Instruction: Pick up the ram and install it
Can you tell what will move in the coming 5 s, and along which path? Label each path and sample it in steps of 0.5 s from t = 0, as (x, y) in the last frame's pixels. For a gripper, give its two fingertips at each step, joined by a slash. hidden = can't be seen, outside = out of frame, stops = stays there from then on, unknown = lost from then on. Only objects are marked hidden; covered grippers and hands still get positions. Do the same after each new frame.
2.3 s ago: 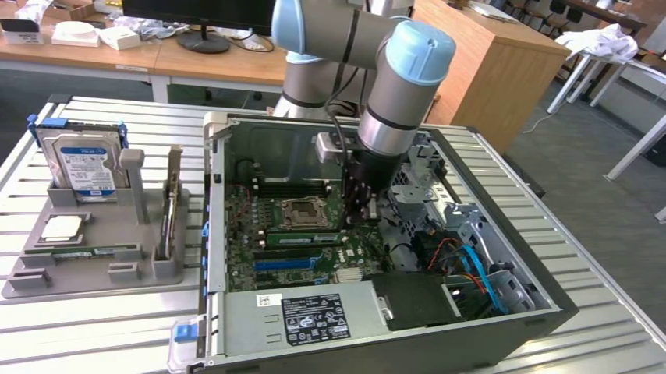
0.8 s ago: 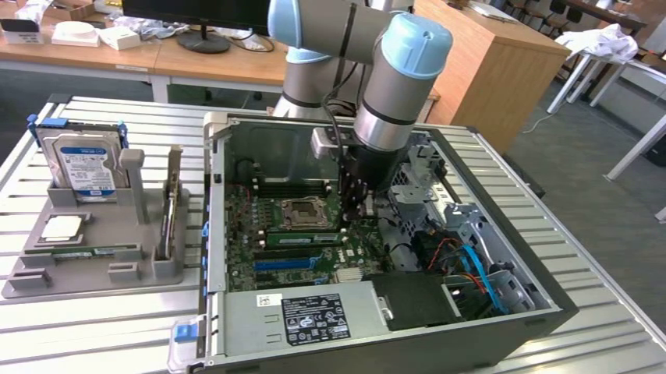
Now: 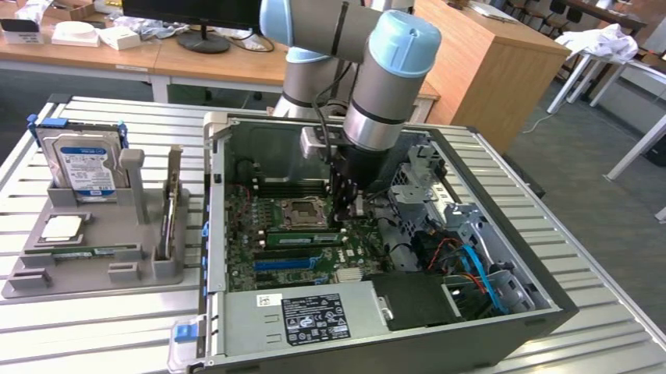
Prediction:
gripper: (333, 226)/(333, 226) (327, 226)/(327, 226) (321, 226)/(321, 226) (315, 226)/(315, 226) (310, 226)/(310, 226) (305, 227)/(305, 227) (300, 227)/(300, 227) (295, 227)/(295, 227) (291, 227)/(291, 227) stops

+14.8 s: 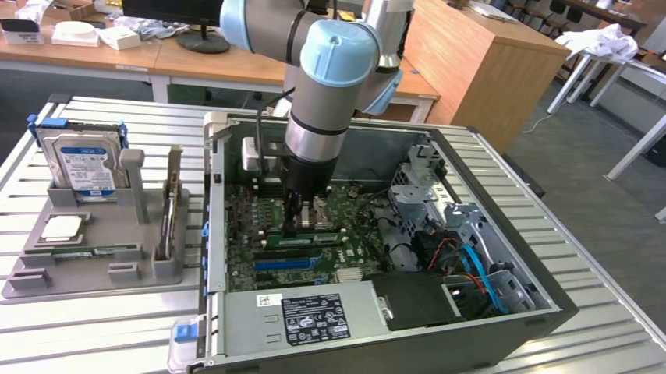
gripper: (288, 236)/(288, 236) (288, 236)/(288, 236) (288, 236)/(288, 236) (288, 236)/(288, 236) (288, 233)/(289, 233) (289, 228)/(289, 228) (291, 223)/(291, 223) (292, 218)/(292, 218) (293, 213)/(293, 213) (294, 207)/(294, 207) (295, 201)/(295, 202)

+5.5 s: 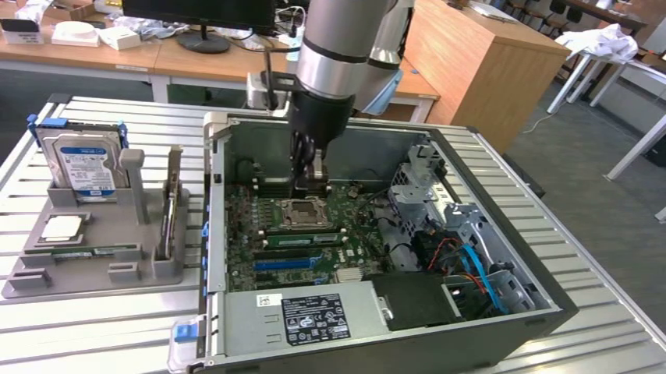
gripper: (296, 196)/(296, 196) (298, 190)/(298, 190) (299, 184)/(299, 184) (300, 179)/(300, 179) (301, 174)/(301, 174) (301, 171)/(301, 172) (301, 171)/(301, 171) (302, 171)/(302, 172) (307, 172)/(307, 172) (314, 172)/(314, 172) (323, 172)/(323, 172)

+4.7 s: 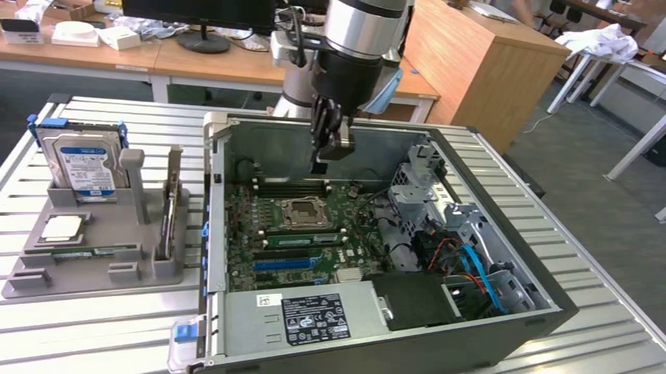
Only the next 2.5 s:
gripper: (317, 172)/(317, 172) (326, 172)/(326, 172) (334, 172)/(334, 172) stops

